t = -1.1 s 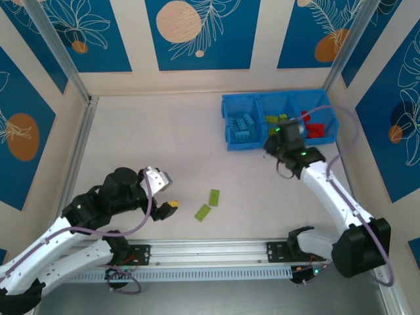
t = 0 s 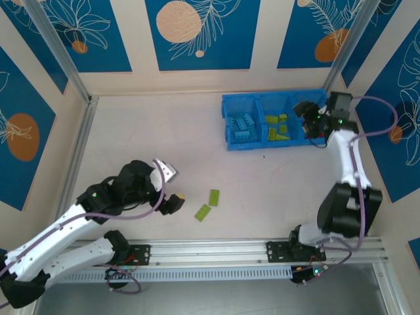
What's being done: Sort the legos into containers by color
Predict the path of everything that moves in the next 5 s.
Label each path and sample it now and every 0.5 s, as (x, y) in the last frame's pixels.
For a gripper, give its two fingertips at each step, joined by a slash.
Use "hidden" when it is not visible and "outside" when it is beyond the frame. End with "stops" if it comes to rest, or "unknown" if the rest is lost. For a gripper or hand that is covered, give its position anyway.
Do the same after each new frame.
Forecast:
lime green lego brick: (214, 198) (214, 198) hidden hidden hidden (235, 188) (271, 148) (280, 121) stops
robot's left gripper: (165, 178)/(182, 197) (185, 184)/(206, 192) (206, 195)/(221, 201) (210, 201)/(217, 204) (229, 189)/(234, 194) (232, 188)/(237, 193) (210, 178)/(225, 194) (183, 184)/(201, 199) (192, 198)/(207, 211) (195, 210)/(207, 220) (197, 215)/(202, 219)
robot's right gripper: (296, 111)/(303, 124) (237, 170)/(250, 175) (246, 188)/(261, 194) (247, 188)/(263, 194) (238, 175)/(250, 184) (234, 182)/(236, 184) (277, 141)/(279, 144) (277, 108)/(288, 120) (249, 165)/(261, 172) (252, 181)/(265, 189) (249, 182)/(262, 190)

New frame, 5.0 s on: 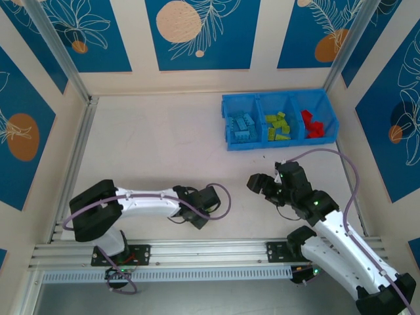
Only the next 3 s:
lime green lego brick: (203, 212) (218, 190) (235, 165) (253, 140) (264, 124) (270, 116) (271, 116)
robot's left gripper: (197, 215)/(202, 219) (213, 203)/(217, 208) (216, 195)/(220, 200) (206, 181)/(221, 201) (174, 174)/(195, 191) (127, 162)/(153, 167) (121, 159)/(144, 160)
robot's right gripper: (249, 182)/(262, 190) (224, 185)/(238, 191) (217, 189)/(219, 189) (247, 140)/(249, 141) (276, 106)/(285, 112) (277, 136)/(293, 141) (268, 151)/(288, 153)

